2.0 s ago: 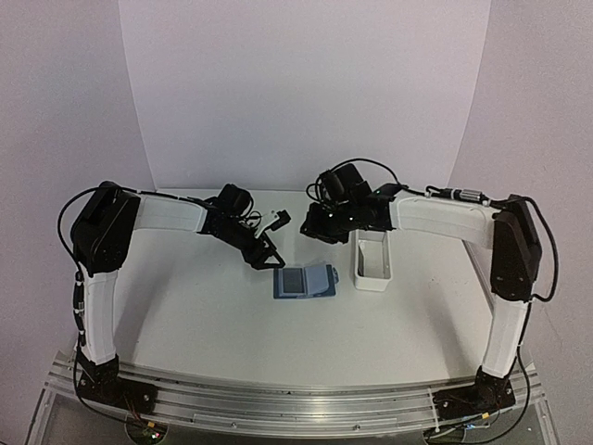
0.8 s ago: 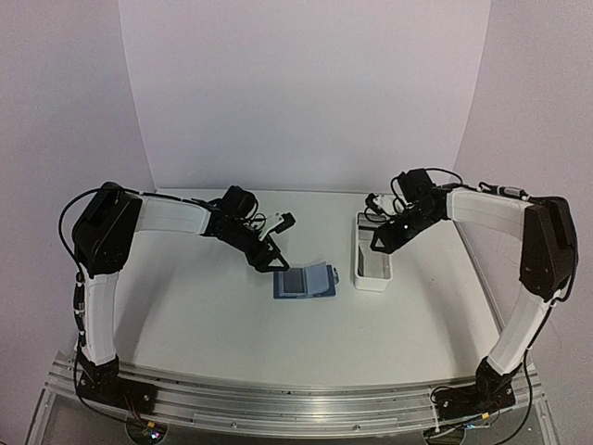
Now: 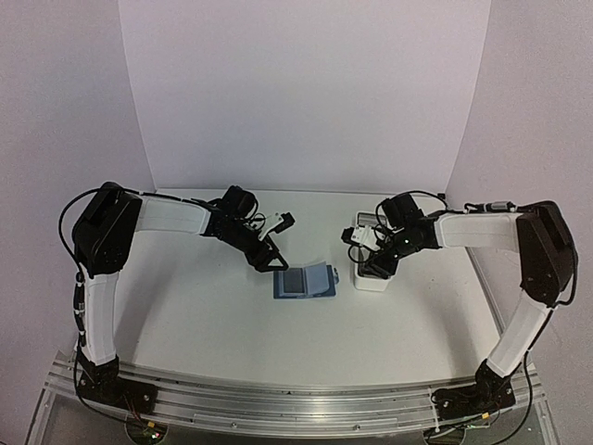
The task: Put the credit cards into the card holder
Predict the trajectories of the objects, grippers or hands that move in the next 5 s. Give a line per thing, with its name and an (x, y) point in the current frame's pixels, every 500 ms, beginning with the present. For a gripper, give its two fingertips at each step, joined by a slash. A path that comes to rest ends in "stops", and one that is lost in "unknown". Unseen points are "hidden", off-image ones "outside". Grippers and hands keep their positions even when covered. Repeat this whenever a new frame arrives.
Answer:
robot's right gripper: (363, 271)/(369, 251) (357, 274)/(363, 252) (355, 271)/(364, 251) (359, 264)/(370, 246) (358, 240)/(374, 228) (362, 233)/(379, 219) (370, 246)/(378, 226) (371, 240)/(375, 224) (372, 228)/(373, 226) (373, 230)/(373, 229) (376, 230)/(376, 230)

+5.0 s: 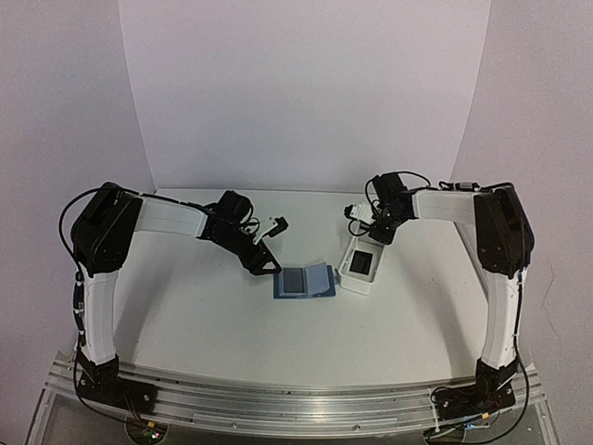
white patterned credit card: hidden hidden (373, 236) (374, 233) (375, 230) (376, 227) (377, 224) (380, 216) (348, 201) (314, 191) (283, 192)
robot's left gripper: (269, 256)/(279, 271) (268, 258)/(278, 272) (268, 258)/(278, 272) (269, 258)/(279, 273) (269, 259)/(279, 273) (269, 259)/(279, 273) (269, 259)/(279, 273) (269, 260)/(278, 274) (272, 251)/(280, 264) (267, 202)/(268, 212) (276, 198)/(272, 206)
robot's right gripper: (376, 230)/(376, 230) (375, 230)/(378, 224) (370, 232)/(375, 217) (374, 227)/(374, 226) (374, 226)/(374, 226) (374, 222)/(374, 222) (377, 210)/(377, 210) (374, 206)/(374, 206) (363, 187)/(363, 187) (318, 187)/(318, 187) (288, 190)/(288, 190)

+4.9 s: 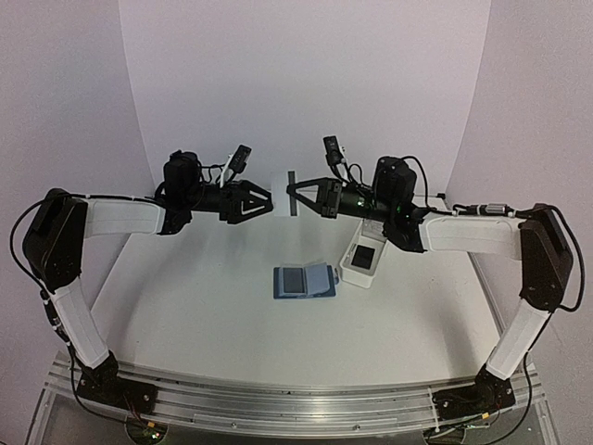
blue card holder: (305, 282) (305, 282) (305, 282) (305, 282) (305, 282) (305, 282) (305, 282) (302, 282) (299, 282) (295, 283) (288, 282)
white patterned credit card: (284, 194) (277, 183) (287, 208) (284, 212) (282, 210) (280, 219) (285, 241) (287, 252) (288, 259) (286, 262) (277, 259)
robot's left gripper: (275, 199)/(271, 207) (265, 195)/(259, 194) (278, 202)/(273, 187) (285, 208)/(285, 208) (281, 203)/(281, 203) (269, 220)/(269, 220) (282, 238)/(282, 238) (284, 254)/(284, 254) (285, 257)/(285, 257) (284, 259)/(284, 259) (281, 263)/(281, 263)
robot's right gripper: (289, 189)/(289, 189) (287, 187)/(287, 187) (288, 211)/(288, 211) (286, 219)/(286, 219) (290, 226)/(284, 210) (285, 230)/(315, 203) (309, 266)/(329, 272) (317, 276)/(332, 280) (321, 283)/(323, 284) (311, 290)/(311, 290) (309, 293)/(309, 293)

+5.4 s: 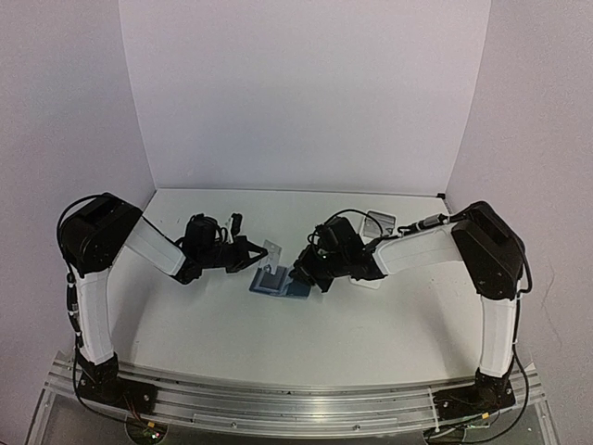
white patterned credit card: (270, 257) (271, 264) (274, 266) (275, 271) (274, 272) (273, 271) (273, 276) (273, 280) stops
robot's left gripper: (266, 253)/(266, 253) (267, 260)/(267, 260) (271, 262)/(271, 262) (273, 268)/(273, 268) (271, 268)/(271, 268) (269, 268)/(269, 268) (270, 273)/(270, 273) (271, 278)/(271, 278) (270, 280)/(270, 280) (267, 283)/(267, 283) (273, 280)/(273, 280)
robot's right gripper: (291, 274)/(291, 274) (293, 289)/(293, 289) stops

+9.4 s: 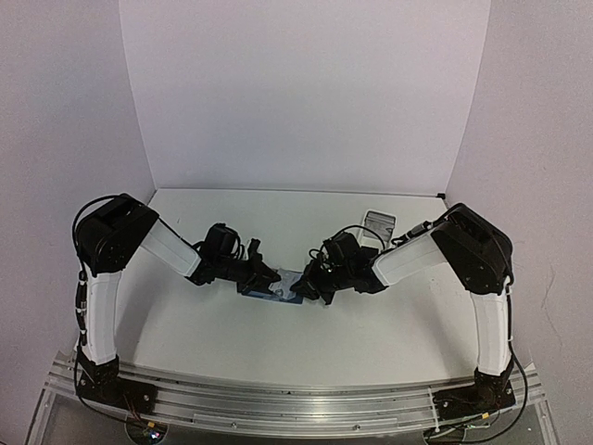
white patterned credit card: (283, 285) (284, 283) (286, 282) (288, 281) (289, 281) (291, 281) (293, 282) (295, 282) (292, 284) (284, 288) (284, 288)
robot's left gripper: (279, 280)/(279, 280) (283, 287)/(287, 284) (277, 284)/(287, 279) (261, 273)/(277, 268) (234, 283)/(258, 275) (245, 282)/(264, 274) (246, 282)/(263, 275) (248, 282)/(264, 276) (252, 285)/(262, 280) (267, 266)/(273, 260) (269, 272)/(273, 268)
robot's right gripper: (292, 288)/(292, 289) (290, 284)/(293, 288) (293, 280)/(298, 286) (290, 262)/(313, 278) (274, 274)/(308, 278) (279, 277)/(314, 275) (283, 279)/(308, 277) (282, 280)/(307, 278) (283, 280)/(307, 278) (275, 279)/(298, 282) (273, 273)/(293, 276)

